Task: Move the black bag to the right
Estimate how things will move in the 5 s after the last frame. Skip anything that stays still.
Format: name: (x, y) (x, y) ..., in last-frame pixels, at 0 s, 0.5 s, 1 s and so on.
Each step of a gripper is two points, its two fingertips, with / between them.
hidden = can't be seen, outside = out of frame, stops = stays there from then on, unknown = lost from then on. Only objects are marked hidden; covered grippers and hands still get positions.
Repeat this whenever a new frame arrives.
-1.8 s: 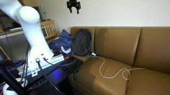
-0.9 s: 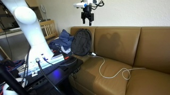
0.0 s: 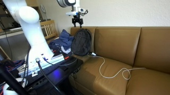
gripper: (81, 28)/(75, 27) (75, 25)/(71, 24) (77, 30)/(74, 28) (78, 32)/(77, 30) (79, 31)/(79, 28) (85, 28)/(87, 24) (85, 28)/(87, 24) (83, 31)/(84, 29) (84, 30)/(85, 27) (84, 31)/(85, 28) (78, 34)/(78, 32)

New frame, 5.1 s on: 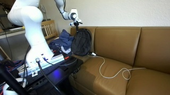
black backpack: (82, 43) (82, 43) (82, 43) (82, 44) (87, 41) (92, 38) (100, 32) (109, 35) (113, 42) (117, 49) (117, 52)
gripper: (78, 33)/(78, 31) (83, 31)/(84, 28) (83, 31)/(84, 29) (83, 35)/(84, 34) (86, 35)/(86, 34) (91, 28)/(92, 28) (98, 21)/(99, 20) (109, 19)/(109, 19) (113, 35)/(114, 35) (116, 37)/(117, 37) (116, 41)/(118, 39)

